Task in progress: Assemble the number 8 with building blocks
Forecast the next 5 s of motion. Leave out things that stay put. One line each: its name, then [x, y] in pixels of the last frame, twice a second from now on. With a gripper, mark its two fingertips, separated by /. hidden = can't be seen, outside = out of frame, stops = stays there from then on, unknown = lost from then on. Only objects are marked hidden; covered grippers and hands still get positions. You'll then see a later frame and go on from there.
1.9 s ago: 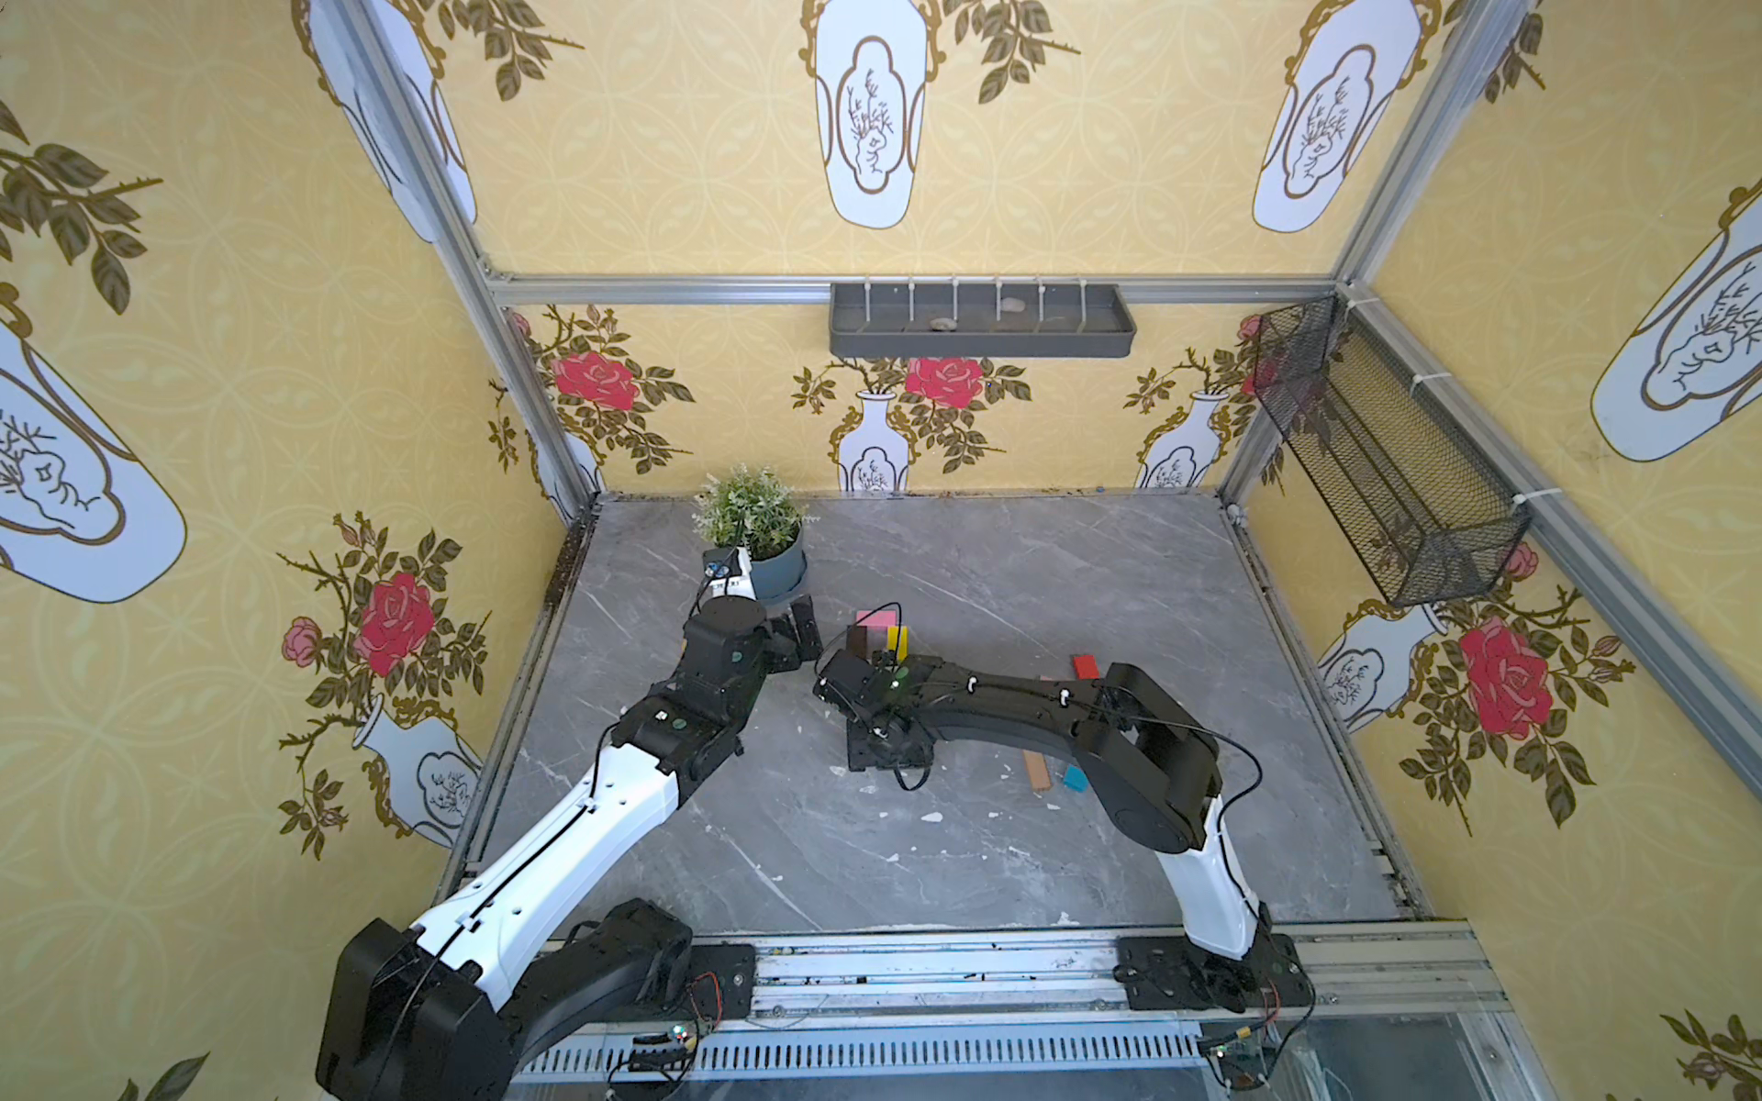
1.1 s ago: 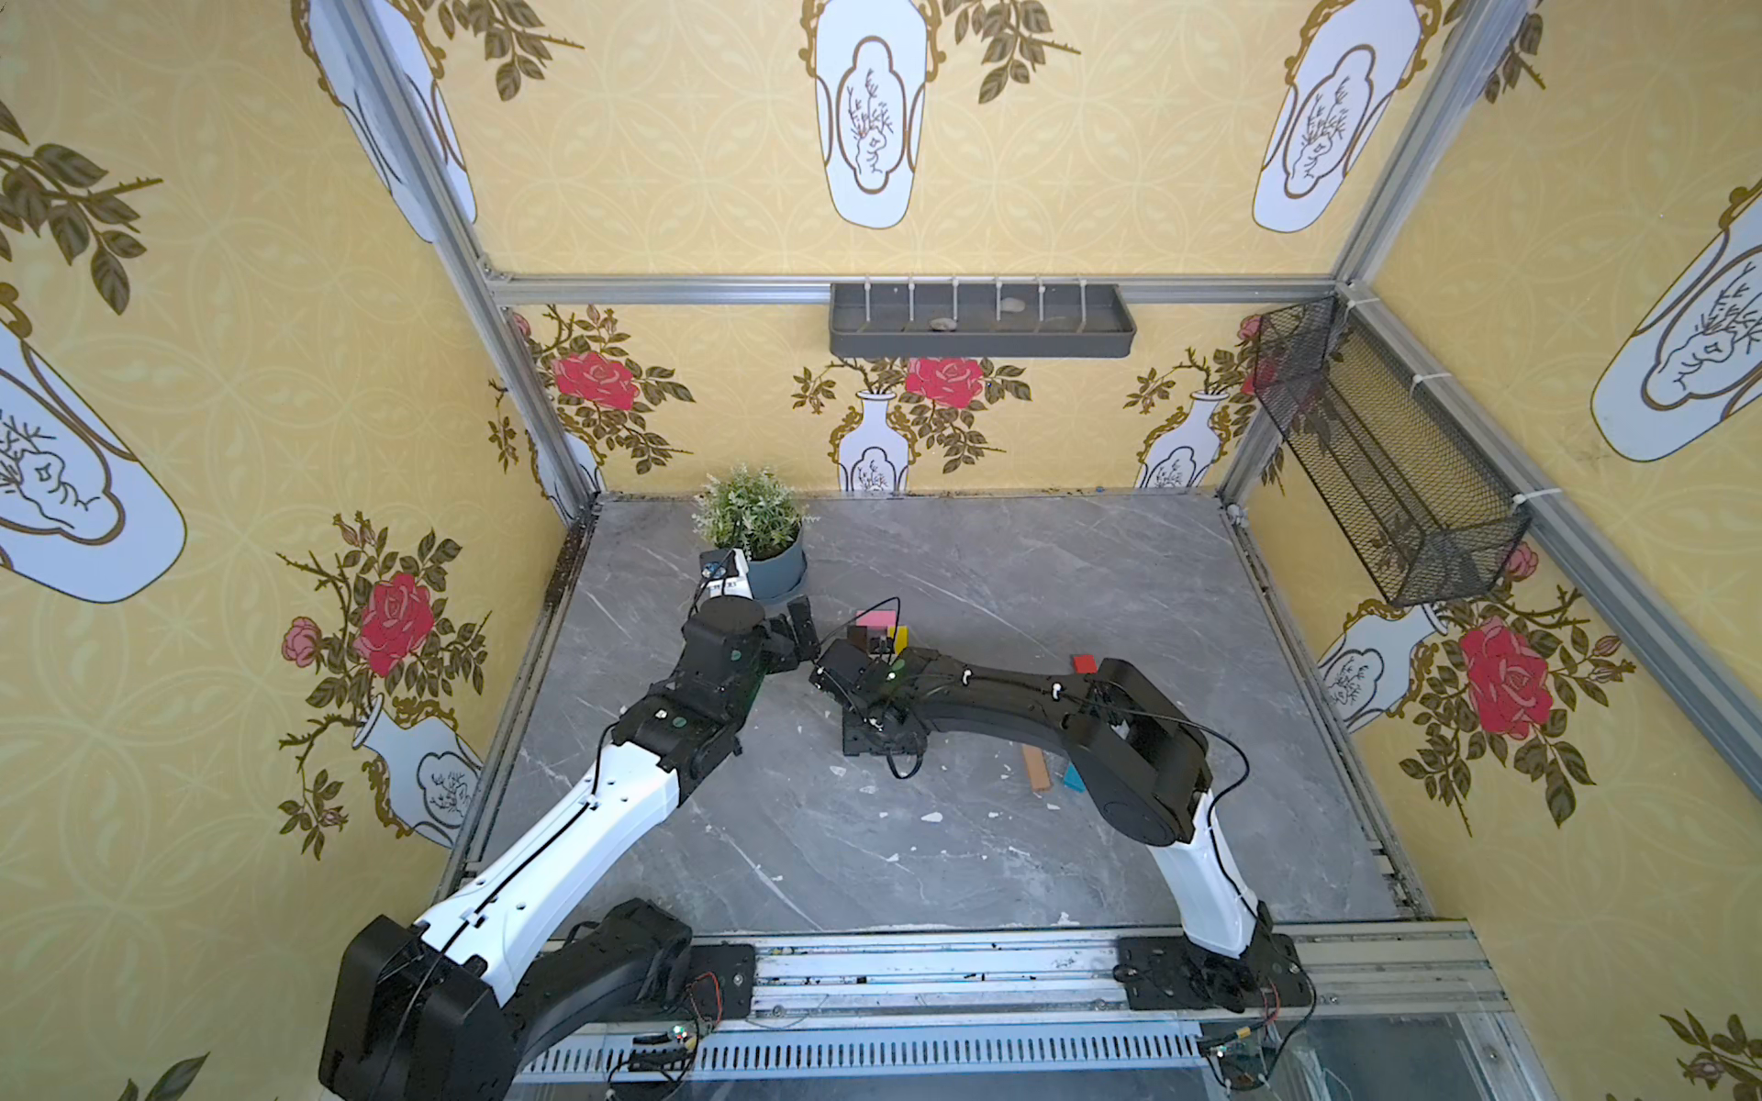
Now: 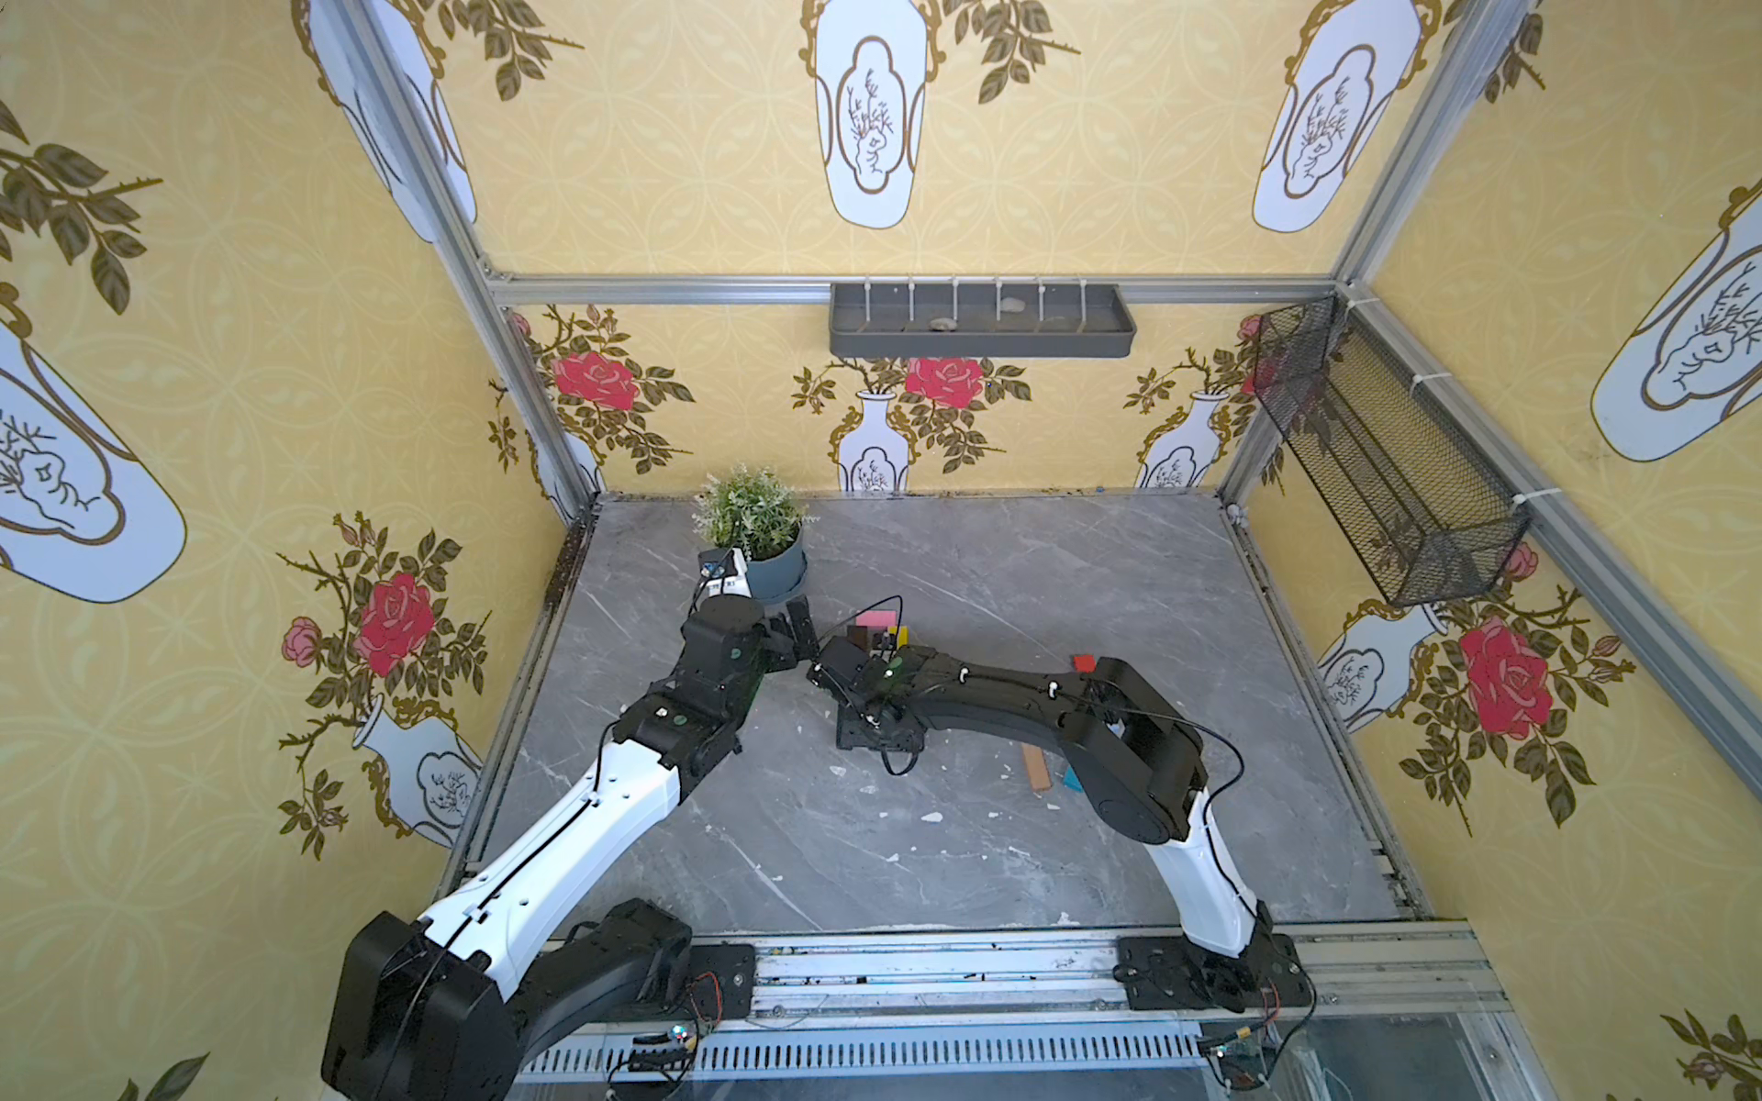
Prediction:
red block: [1088, 672] [1088, 672] [1088, 672] hidden [1088, 672] [1088, 672] [1088, 672] [1088, 674] [1085, 666] [1054, 637] [1032, 630]
left gripper: [765, 611]/[798, 606] [765, 611]/[798, 606] [763, 614]/[798, 606] [775, 610]/[816, 606] [804, 606]/[850, 606] [833, 608]/[879, 610] stops
right gripper: [845, 746]/[914, 746] [837, 743]/[917, 749] [842, 738]/[933, 751] [949, 686]/[1035, 717] [1055, 648]/[1136, 696] [1074, 651]/[1145, 694] [1069, 657]/[1127, 689] [1068, 662]/[1119, 688] [1068, 652]/[1113, 677] [1040, 623]/[1079, 644] [1014, 615]/[1060, 636]

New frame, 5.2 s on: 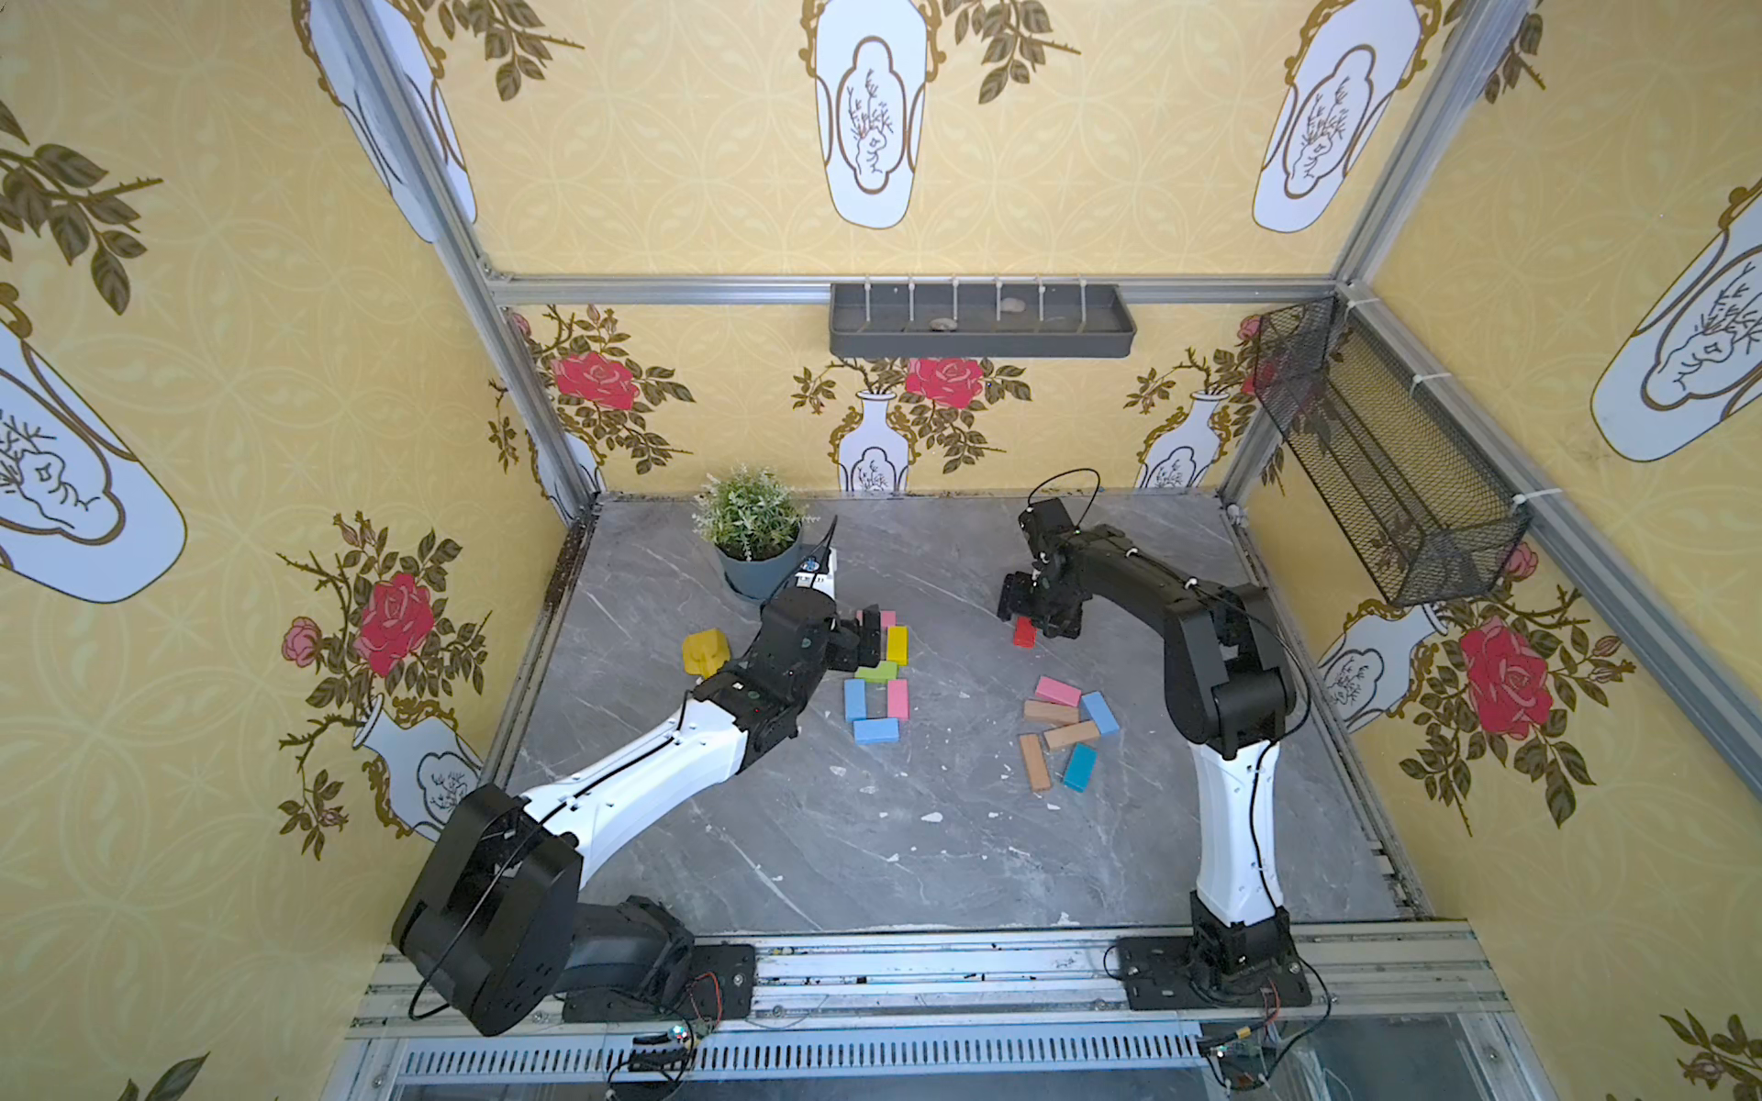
right gripper: [1005, 614]/[1054, 636] [1032, 617]/[1115, 617] [1030, 634]/[1113, 629] [1017, 636]/[1100, 630] [1002, 633]/[1085, 629] [994, 628]/[1077, 628] [1009, 633]/[1093, 642] [1027, 639]/[1112, 658] [1034, 653]/[1114, 695] [1019, 661]/[1095, 704] [1019, 669]/[1092, 709]

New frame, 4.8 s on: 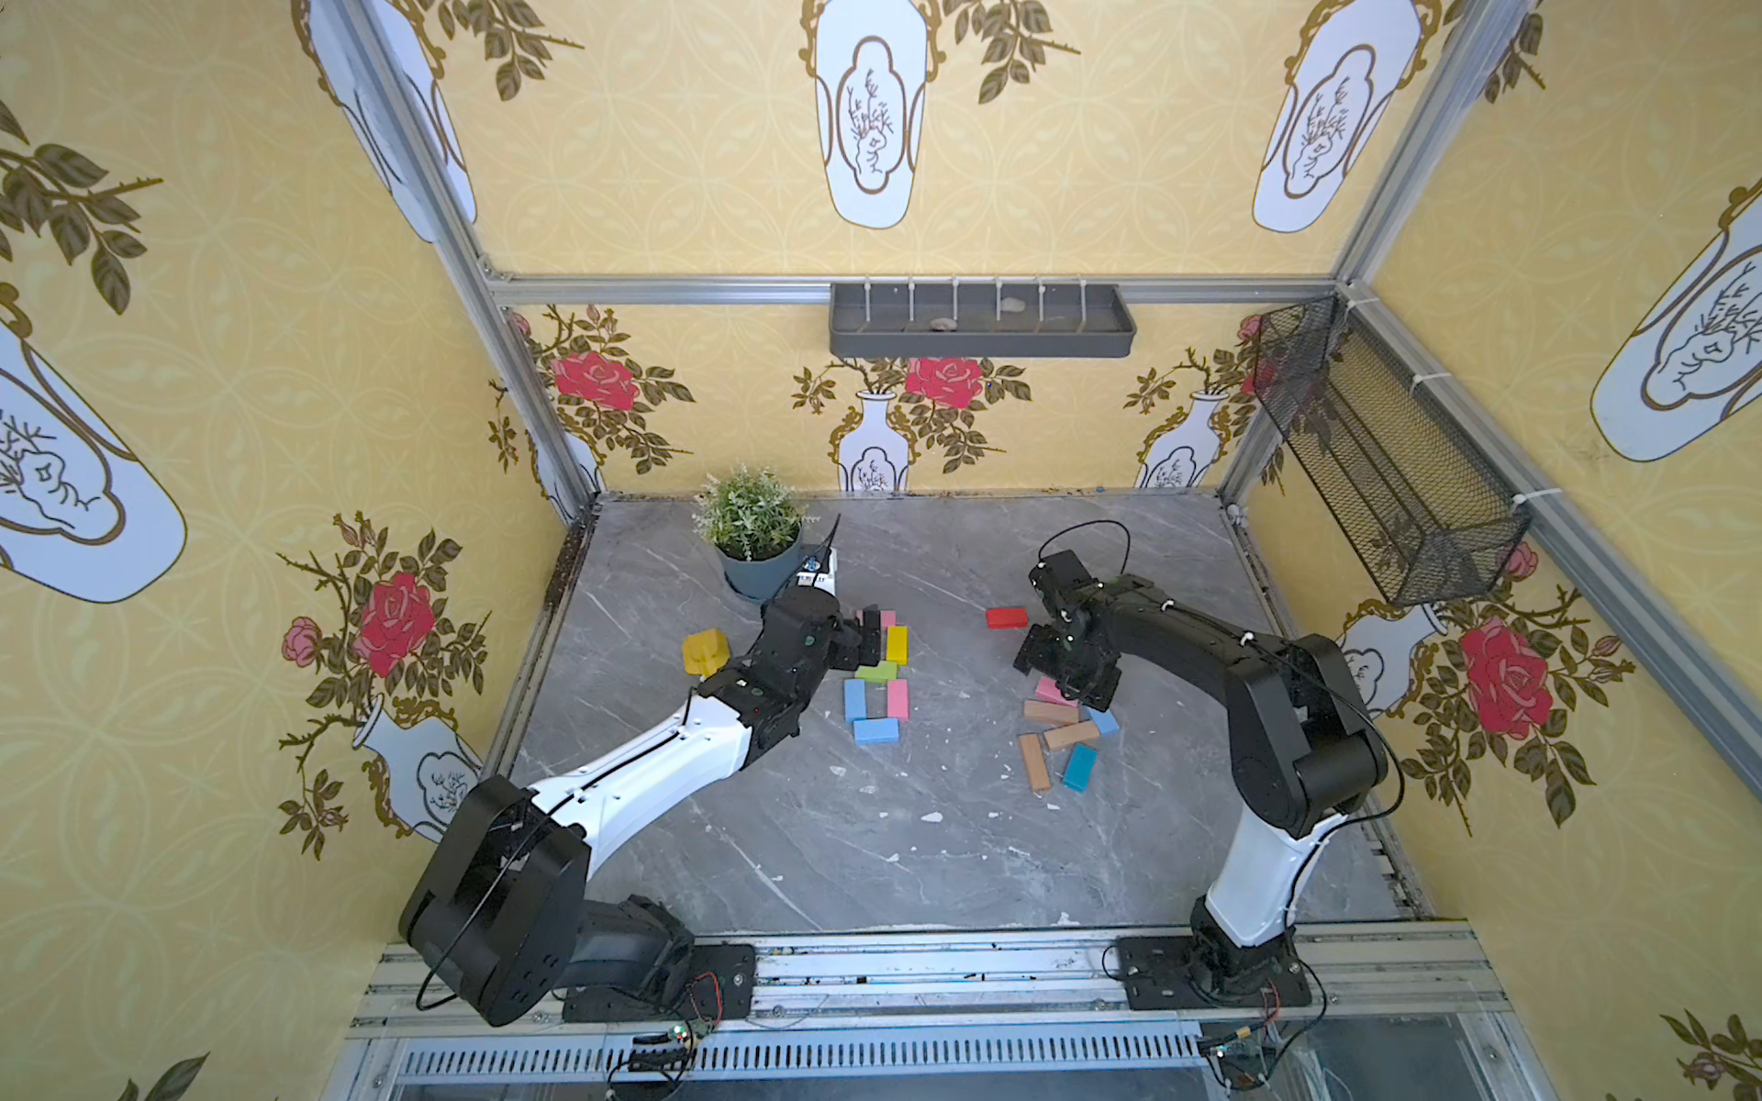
pink block: [1057, 691] [1054, 691] [1047, 688] [1023, 674] [1002, 666] stops
right gripper: [1019, 666]/[1093, 707] [1020, 673]/[1089, 710] [1020, 678]/[1077, 705] [998, 666]/[1051, 691] [969, 658]/[1041, 685] [997, 647]/[1074, 644] [986, 663]/[1030, 636] [995, 672]/[1030, 640] [997, 674]/[1029, 651] [985, 670]/[1026, 668] [980, 661]/[1020, 662]

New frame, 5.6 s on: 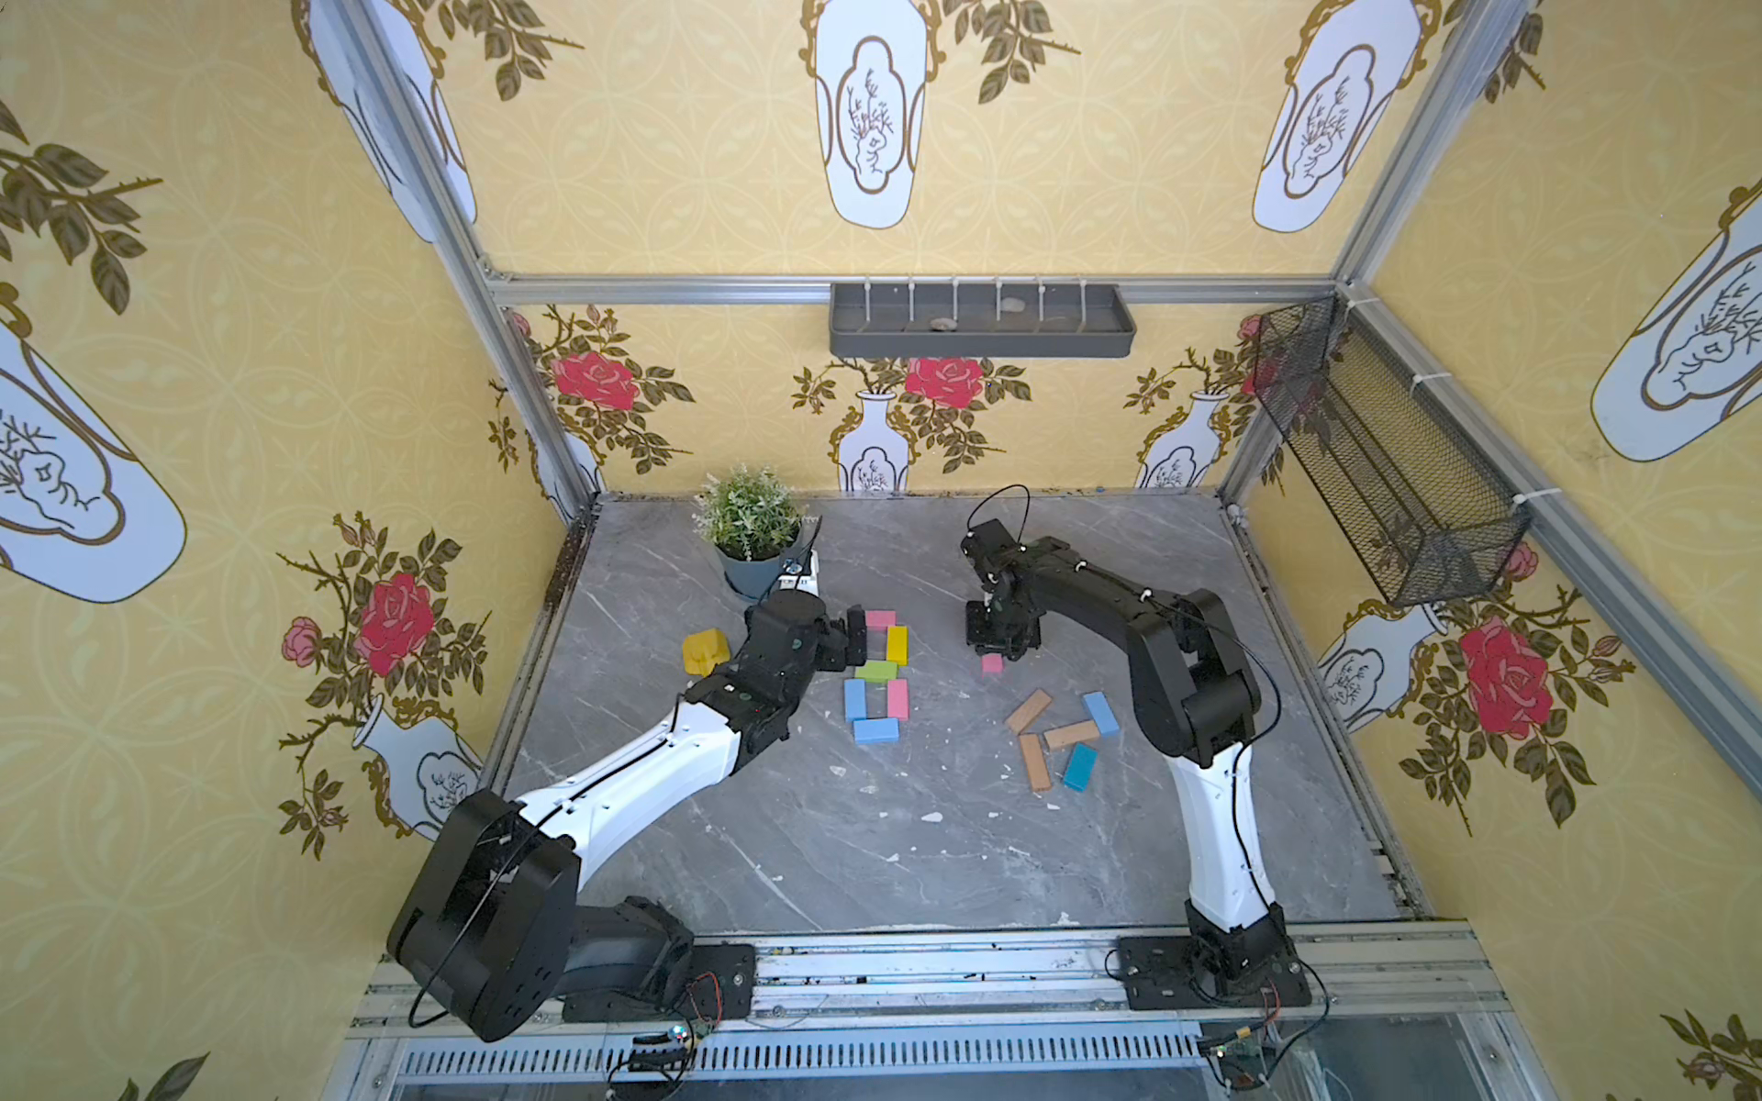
light blue block: [1101, 713] [1101, 713] [1101, 713] [1101, 713] [1101, 713] [1101, 713] [1101, 713] [1101, 713] [1099, 713] [1083, 682] [1049, 655]
right gripper: [975, 650]/[1013, 655] [975, 644]/[1013, 650] [975, 641]/[1013, 648] [974, 639]/[1015, 647] [972, 639]/[1019, 647] [1002, 633]/[1079, 641] [1076, 683]/[1152, 705] [1076, 696]/[1142, 718] [1081, 701]/[1129, 716] [1066, 676]/[1108, 687] [1032, 650]/[1074, 661]

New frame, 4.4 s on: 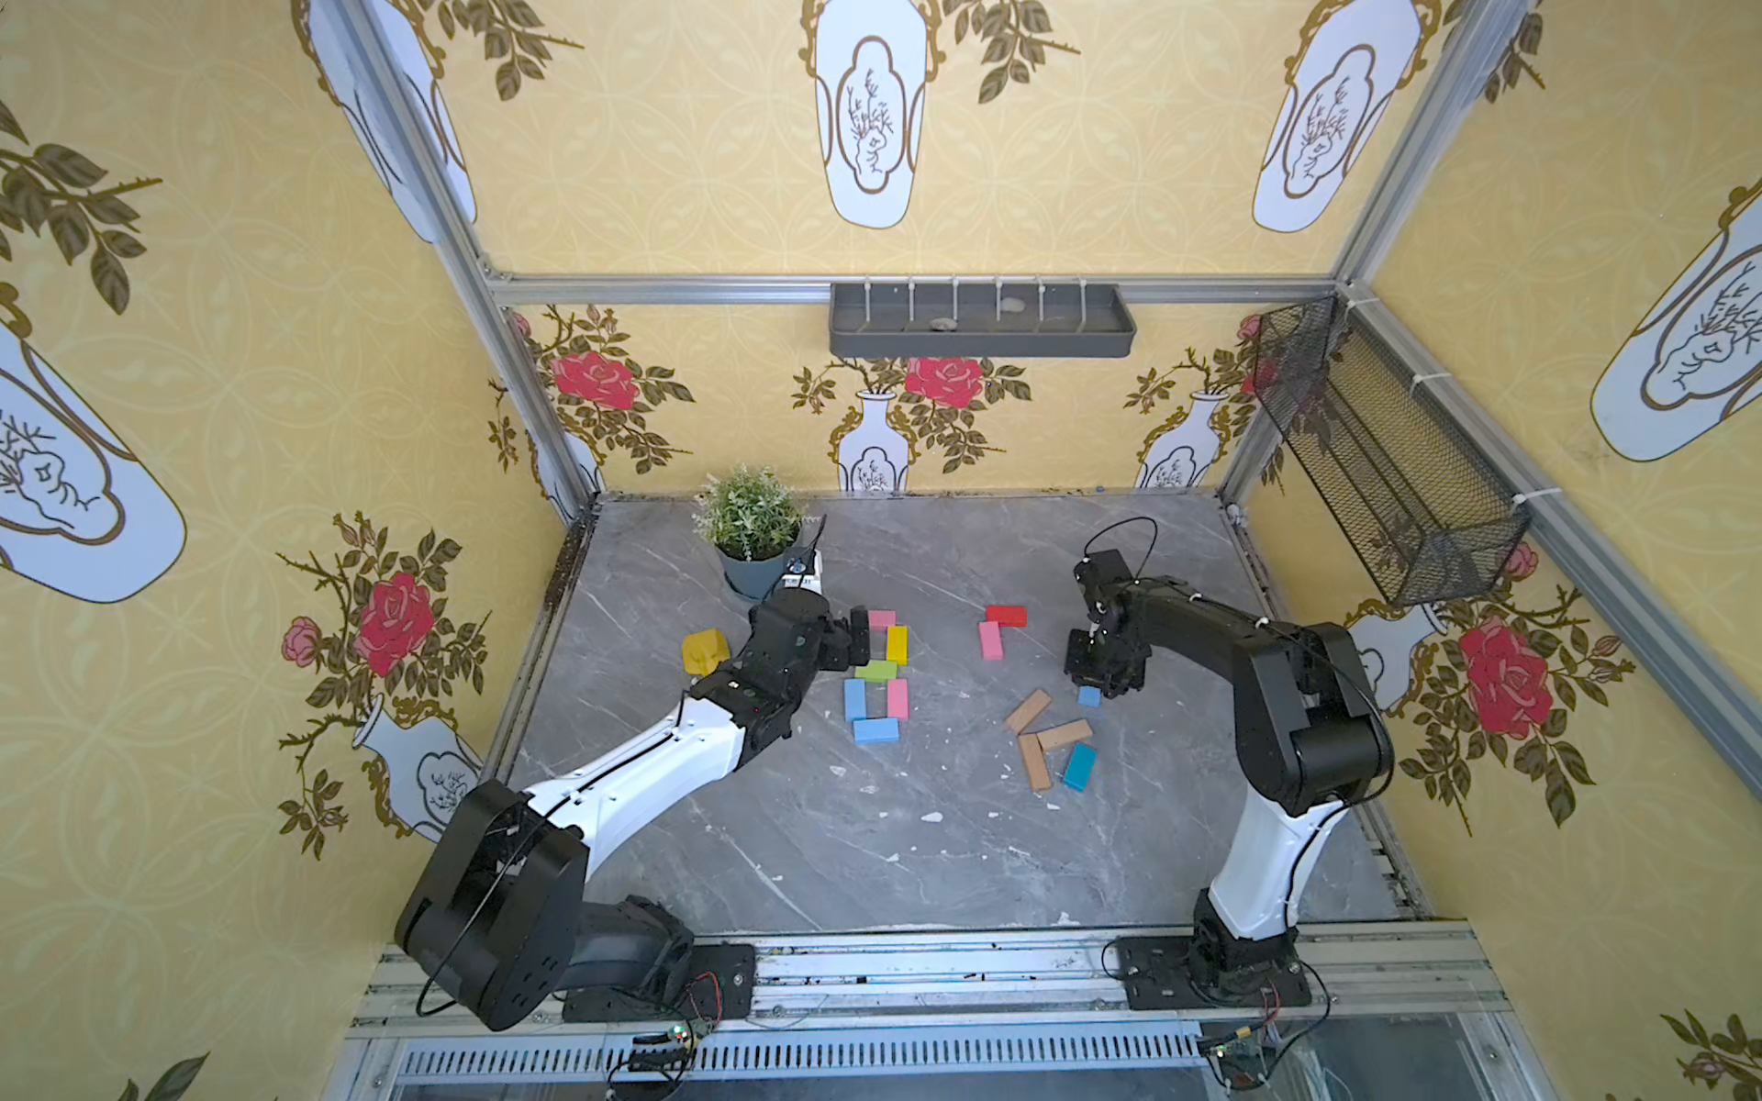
light blue block: [1088, 685] [1053, 659] [1037, 648] [1030, 642] [1030, 641] [1030, 641] hidden hidden hidden hidden [1030, 641]
tan wooden block: [1065, 732] [1065, 732] [1065, 732] [1065, 732] [1065, 732] [1065, 732] [1065, 732] [1065, 732] hidden hidden [1099, 765]
teal block: [1079, 768] [1079, 768] [1079, 768] [1079, 768] [1079, 768] [1079, 768] [1079, 768] [1079, 768] [1090, 775] [1106, 785] [1120, 790]
right gripper: [1071, 680]/[1112, 691] [1037, 653]/[1078, 664] [1020, 642]/[1059, 653] [1014, 639]/[1055, 650] [1011, 639]/[1057, 650] [1008, 636]/[1072, 645] [1008, 665]/[1075, 671] [1008, 699]/[1076, 702] [1021, 724]/[1087, 730] [1041, 746]/[1103, 755] [1050, 742]/[1112, 752]

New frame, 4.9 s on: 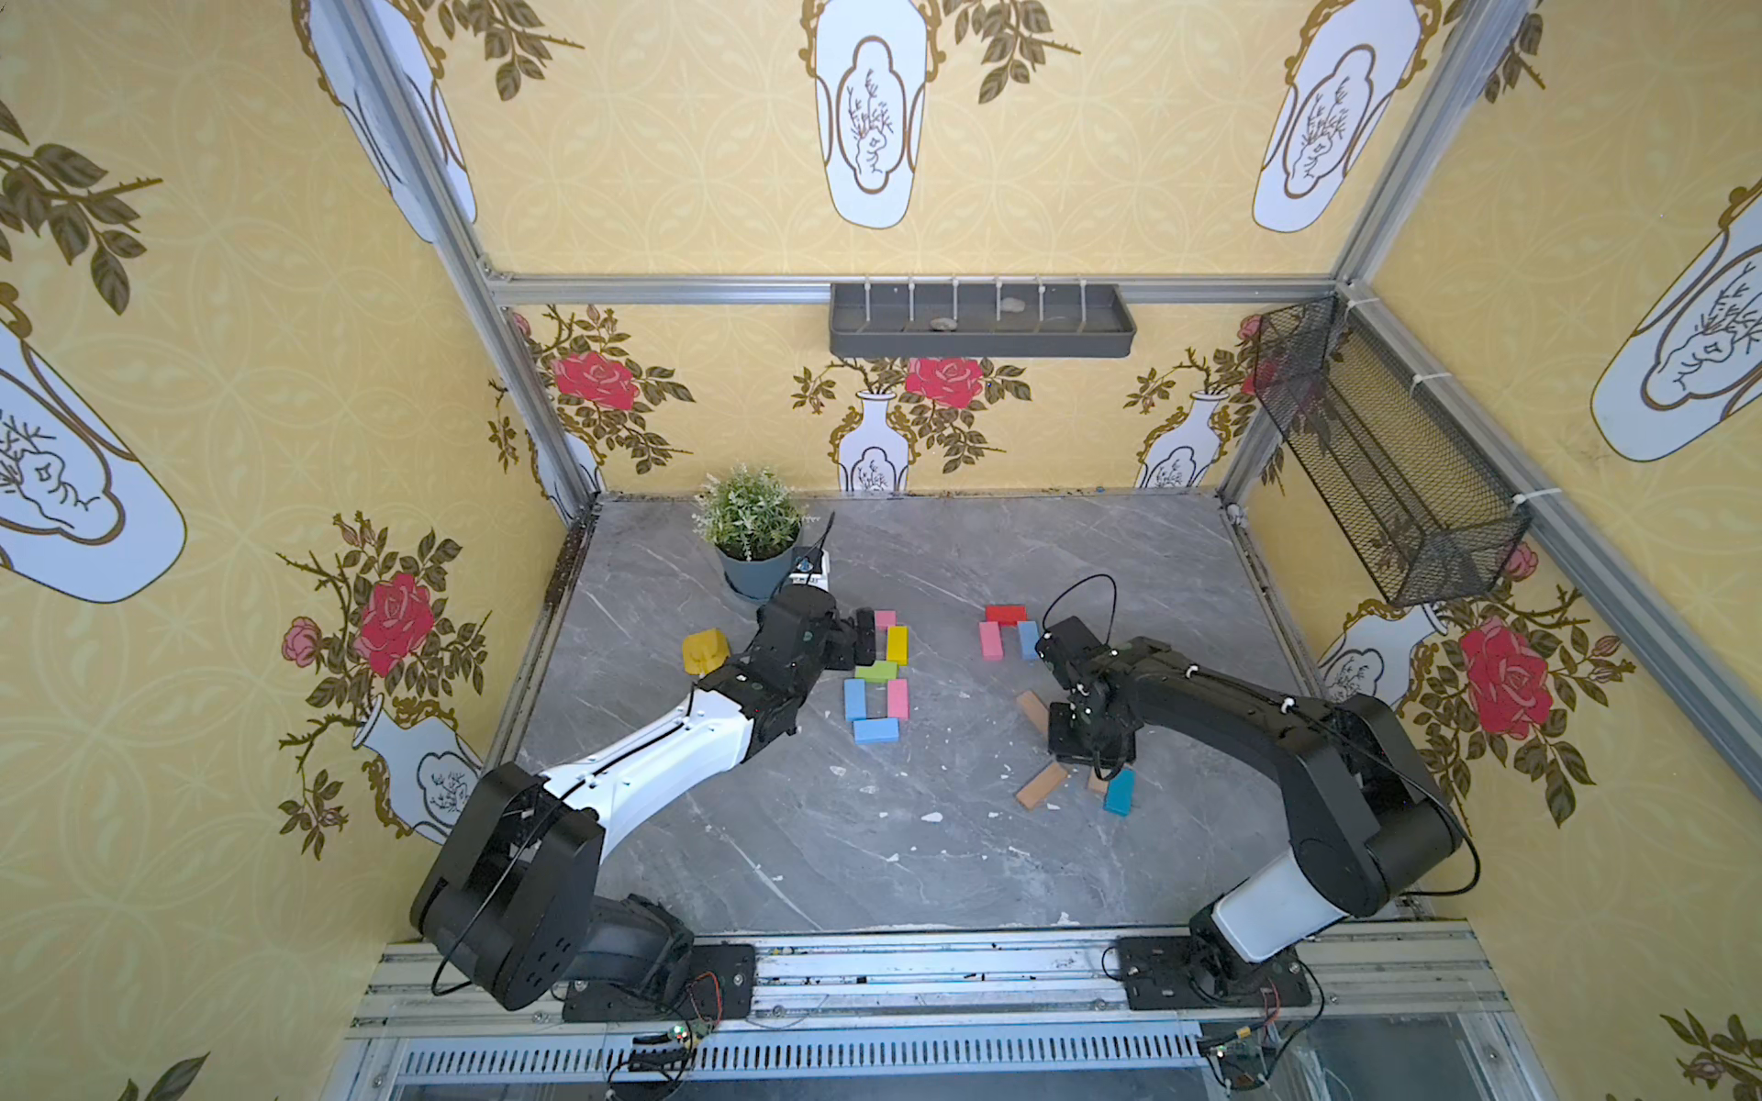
tan wooden block: [1038, 716] [1040, 716] [1043, 721] [995, 737] [953, 761] [936, 771] stops
tan wooden block: [1098, 765] [1101, 765] [1101, 765] [1101, 765] [1101, 765] [1101, 765] [1101, 765] [1101, 765] [1078, 757] [1055, 749] [1032, 740]
teal block: [1120, 790] [1120, 790] [1120, 790] [1120, 790] [1120, 790] [1120, 790] [1120, 790] [1120, 790] [1100, 787] [1080, 784] [1060, 782]
right gripper: [1057, 757]/[1118, 768] [1031, 700]/[1097, 709] [1025, 707]/[1078, 712] [975, 728]/[1025, 731] [972, 739]/[1048, 744] [1076, 727]/[1165, 787] [1118, 754]/[1200, 831] [1112, 754]/[1189, 829] [1087, 752]/[1162, 812] [1061, 751]/[1134, 795] [1035, 749]/[1107, 779]

